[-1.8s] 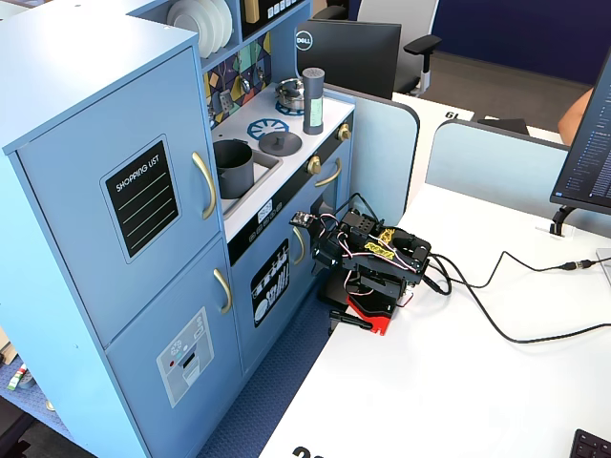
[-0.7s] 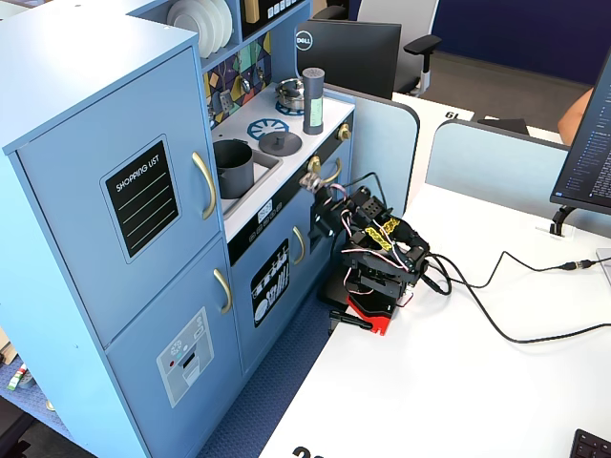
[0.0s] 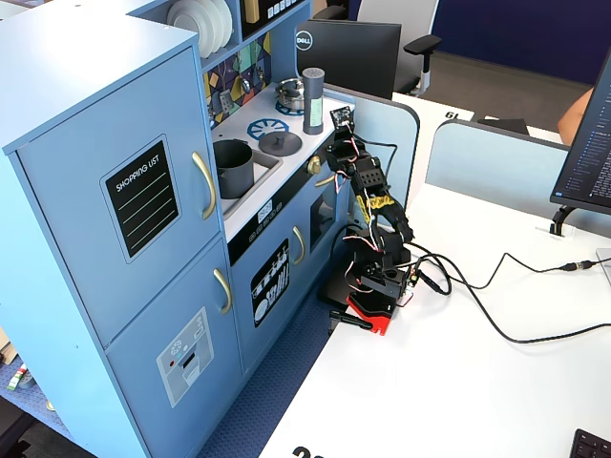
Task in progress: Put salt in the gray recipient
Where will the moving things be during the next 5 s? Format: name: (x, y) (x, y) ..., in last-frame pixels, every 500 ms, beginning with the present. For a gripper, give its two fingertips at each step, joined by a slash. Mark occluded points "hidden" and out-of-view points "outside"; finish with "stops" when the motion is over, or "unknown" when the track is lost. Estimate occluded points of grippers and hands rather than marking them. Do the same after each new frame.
gray cylindrical salt shaker: (313, 101) (313, 101) (313, 101) (313, 101) (313, 101) (310, 99) (305, 97) (300, 94) (274, 90) (246, 97) (230, 101)
black robot gripper: (319, 149)/(327, 151) (306, 124)/(327, 126) (300, 115)/(324, 115) (296, 107)/(322, 106) (292, 101)/(319, 99) (289, 96)/(315, 94) (285, 93)/(310, 91) (281, 90)/(305, 88) (254, 85)/(277, 85) (225, 88)/(248, 92) (212, 89)/(232, 100)

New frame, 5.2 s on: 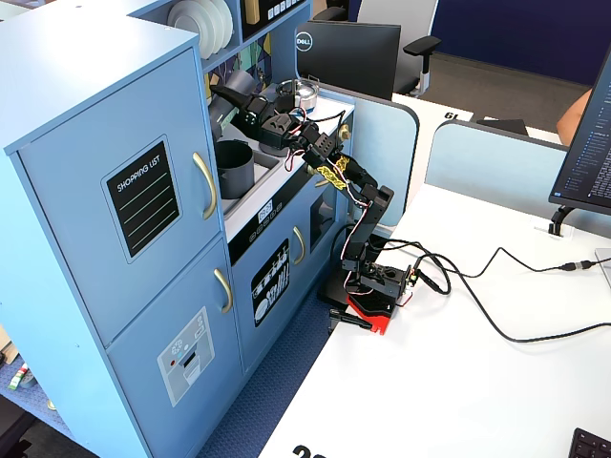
gray cylindrical salt shaker: (226, 100) (221, 110) (220, 116) (220, 126) (219, 116) (223, 114) (222, 105) (223, 126) (221, 111) (245, 99) (286, 83)
black robot gripper: (210, 88)/(228, 102) (209, 92)/(215, 119) (215, 99)/(209, 126) (219, 114)/(207, 135) (216, 98)/(208, 127) (222, 99)/(211, 126) (223, 90)/(209, 116) (222, 112)/(211, 136) (216, 93)/(213, 123) (231, 83)/(244, 107) (270, 71)/(289, 82)

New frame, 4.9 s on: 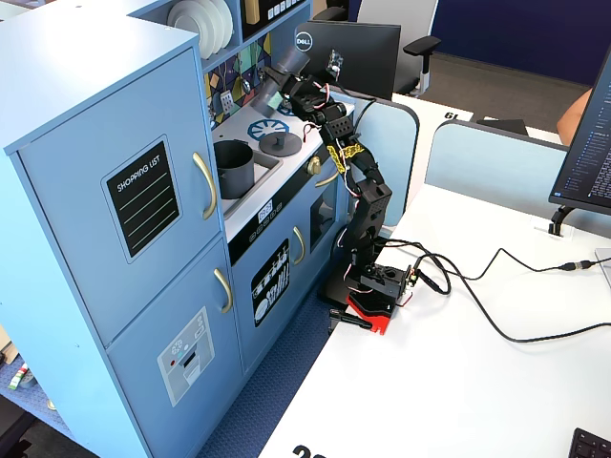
gray cylindrical salt shaker: (280, 82) (310, 86) (309, 94) (312, 96) (314, 99) stops
black robot gripper: (264, 69)/(283, 83) (295, 82)/(316, 80) (293, 92)/(315, 87) (295, 94)/(317, 90) (298, 97)/(319, 93) (294, 100)/(319, 95) (288, 101)/(320, 96) (307, 120)/(332, 116) (305, 183)/(323, 187) (290, 238)/(309, 242) (297, 265)/(311, 264)

